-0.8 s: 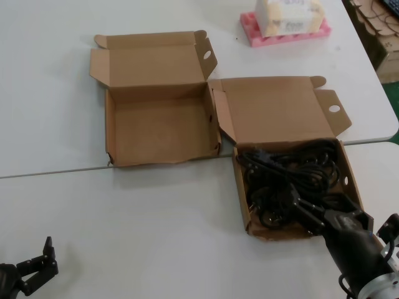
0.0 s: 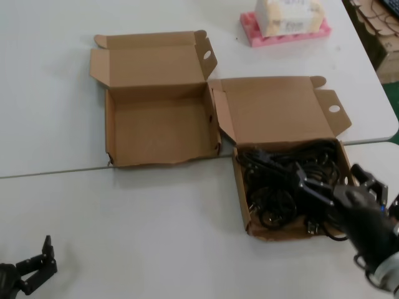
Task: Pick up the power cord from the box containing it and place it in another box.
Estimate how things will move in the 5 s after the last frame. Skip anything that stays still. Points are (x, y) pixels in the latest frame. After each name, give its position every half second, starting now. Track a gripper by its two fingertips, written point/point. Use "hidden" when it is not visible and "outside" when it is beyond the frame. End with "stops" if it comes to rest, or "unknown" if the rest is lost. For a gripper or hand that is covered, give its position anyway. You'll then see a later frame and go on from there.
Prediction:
bundled black power cord: (282, 172) (282, 172) (282, 172) (282, 172) (284, 170) (287, 163) (280, 140) (235, 108) (178, 104) (181, 121) (183, 122)
robot's left gripper: outside/(68, 225) (4, 224)/(64, 222) (18, 219)/(54, 218) (31, 216)/(44, 216) (34, 216)/(41, 216) stops
robot's right gripper: (298, 166)/(357, 166) (266, 178)/(318, 148) (255, 186)/(299, 155) (254, 176)/(292, 153) (265, 170)/(284, 159) (278, 163)/(285, 158) (273, 131)/(279, 127) (223, 85)/(229, 81) (167, 95)/(172, 93) (178, 104)/(187, 96) (186, 51)/(209, 27)

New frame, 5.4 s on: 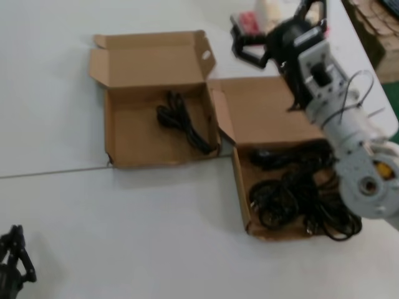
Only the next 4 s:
robot's left gripper: (34, 216)/(40, 216) (29, 216)/(46, 216) (18, 219)/(55, 218) (3, 224)/(65, 223) outside/(69, 225) stops
robot's right gripper: (243, 8)/outside (227, 61)/(288, 31) (231, 97)/(292, 79) (245, 129)/(304, 122) (268, 161)/(324, 163) (294, 187)/(347, 196) stops

